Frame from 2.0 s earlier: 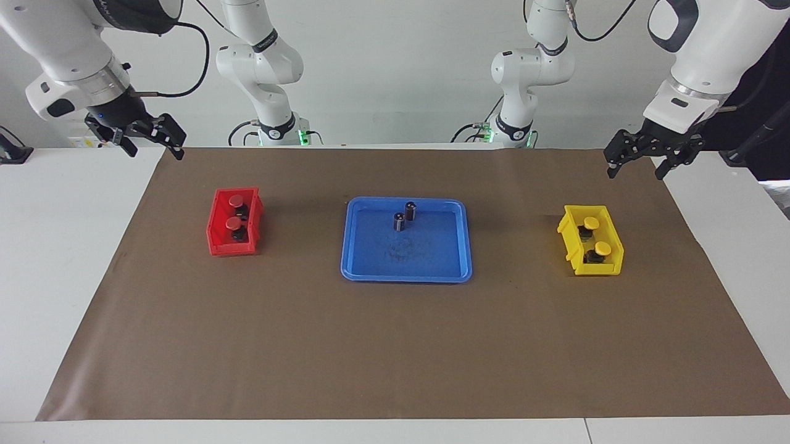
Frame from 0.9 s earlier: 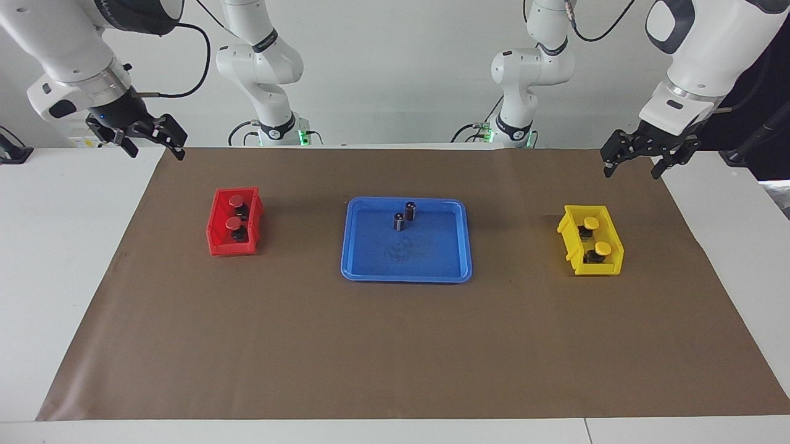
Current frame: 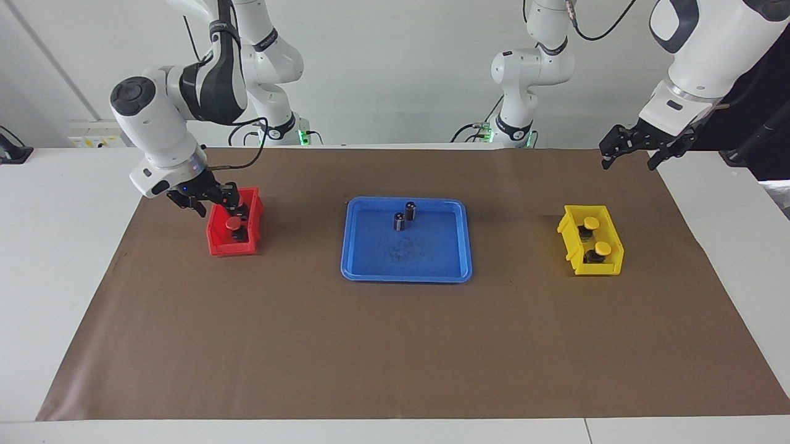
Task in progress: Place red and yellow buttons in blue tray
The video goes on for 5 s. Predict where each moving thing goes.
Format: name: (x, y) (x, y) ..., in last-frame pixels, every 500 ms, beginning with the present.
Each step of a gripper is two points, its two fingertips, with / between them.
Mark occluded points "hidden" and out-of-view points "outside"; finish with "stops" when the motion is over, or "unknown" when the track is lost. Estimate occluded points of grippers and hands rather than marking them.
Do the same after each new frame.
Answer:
red button: (236, 229) (236, 229) (236, 229) (236, 229) (236, 229) (235, 226) (246, 215) (365, 236) (392, 244) stops
robot's left gripper: (608, 166)/(651, 166) (607, 165)/(650, 165) (608, 163)/(651, 164) (618, 159)/(660, 158) (618, 159)/(660, 158) (618, 159)/(661, 158) (617, 159)/(660, 158) (614, 170)/(656, 169) (611, 189)/(650, 187) (597, 207)/(632, 205) (596, 230)/(624, 229)
robot's right gripper: (204, 215)/(231, 214) (215, 223)/(238, 223) (220, 225)/(242, 224) (222, 227)/(244, 226) (225, 227)/(245, 226) (225, 223)/(240, 222) (225, 207)/(243, 205) (360, 230)/(376, 229) (392, 241)/(406, 242) (387, 243)/(404, 243) (348, 239)/(384, 240)

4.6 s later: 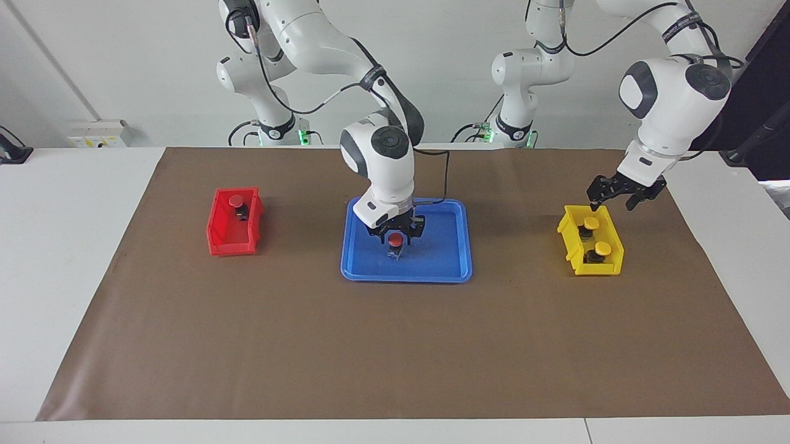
red button: (239, 207) (239, 207) (239, 207) (239, 207) (239, 207) (239, 207) (239, 207) (237, 206) (235, 204) (229, 197) (330, 219)
yellow button: (597, 253) (597, 253) (598, 253) (599, 253) (589, 247) (518, 232) (452, 240) (429, 245) stops
robot's left gripper: (596, 209)/(629, 208) (595, 238)/(623, 237) (592, 252)/(619, 250) (598, 252)/(614, 250) (609, 240)/(625, 239) (500, 225)/(515, 221) (445, 239)/(459, 235) (424, 243)/(437, 239) (417, 240)/(445, 233) (512, 225)/(548, 217) (604, 224)/(640, 220)
robot's right gripper: (384, 242)/(407, 243) (316, 234)/(354, 235) (222, 206)/(258, 204) (216, 202)/(242, 199) (223, 205)/(247, 203) (226, 205)/(248, 203) (225, 206)/(246, 204) (225, 206)/(243, 204) (227, 206)/(242, 205) (215, 193)/(232, 191) (321, 215)/(338, 215)

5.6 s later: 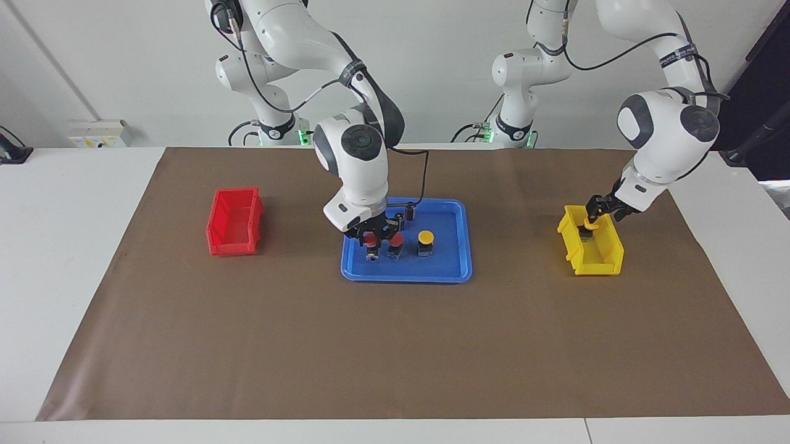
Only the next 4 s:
yellow button: (589, 228) (589, 228) (589, 228) (594, 227) (551, 211) (474, 233) (454, 244) stops
robot's left gripper: (593, 222)/(618, 220) (584, 222)/(608, 220) (581, 227)/(603, 225) (594, 223)/(608, 222) (542, 206)/(557, 203) (457, 232)/(471, 229) (448, 243)/(462, 240) (439, 242)/(460, 238) (470, 216)/(506, 210)
robot's right gripper: (362, 244)/(378, 245) (357, 244)/(373, 246) (351, 243)/(376, 245) (280, 226)/(319, 235) (167, 169)/(209, 176) (149, 163)/(190, 169) (147, 164)/(189, 170) (148, 165)/(190, 171) (166, 167)/(209, 170)

